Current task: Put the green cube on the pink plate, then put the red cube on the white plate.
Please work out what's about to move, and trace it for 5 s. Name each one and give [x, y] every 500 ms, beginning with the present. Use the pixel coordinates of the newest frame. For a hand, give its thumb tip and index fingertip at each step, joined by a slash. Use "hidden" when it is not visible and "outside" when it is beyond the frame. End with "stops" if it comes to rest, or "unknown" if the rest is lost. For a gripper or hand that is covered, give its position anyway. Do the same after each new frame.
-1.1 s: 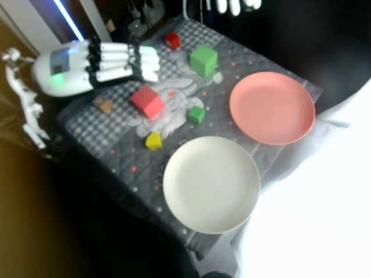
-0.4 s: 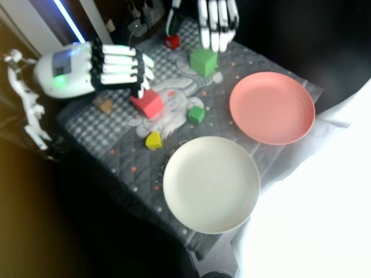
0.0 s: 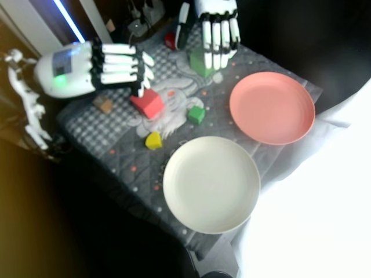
large green cube: [203, 60] [203, 60] [226, 60] [255, 59] [263, 71] [267, 88] [262, 100] stops
left robot hand: [132, 59]/[153, 64] [133, 59]/[154, 64] [134, 60]/[154, 66] [134, 62]/[153, 68] [135, 62]/[154, 69] [136, 63]/[155, 69] [135, 64]/[155, 69] [140, 69]/[159, 72] [144, 80]/[163, 83] [147, 87]/[167, 87] [150, 89]/[170, 85]
right robot hand: [178, 48]/[209, 68] [188, 54]/[209, 71] [211, 56]/[236, 70] [238, 57]/[269, 68] [246, 69]/[278, 82] [250, 84]/[280, 101] [240, 81]/[304, 100] [235, 57]/[319, 63] [225, 34]/[319, 26] [221, 27]/[314, 12] [221, 26]/[311, 9]

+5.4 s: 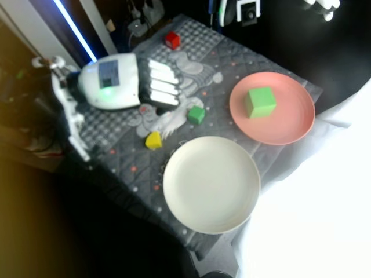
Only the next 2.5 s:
left robot hand: [152, 90]/[173, 83] [177, 113]/[203, 108] [199, 146]/[224, 139] [208, 161]/[234, 153] [208, 155]/[236, 150] [208, 149]/[238, 147]
right robot hand: [222, 25]/[308, 6] [214, 16]/[304, 0] outside outside outside outside

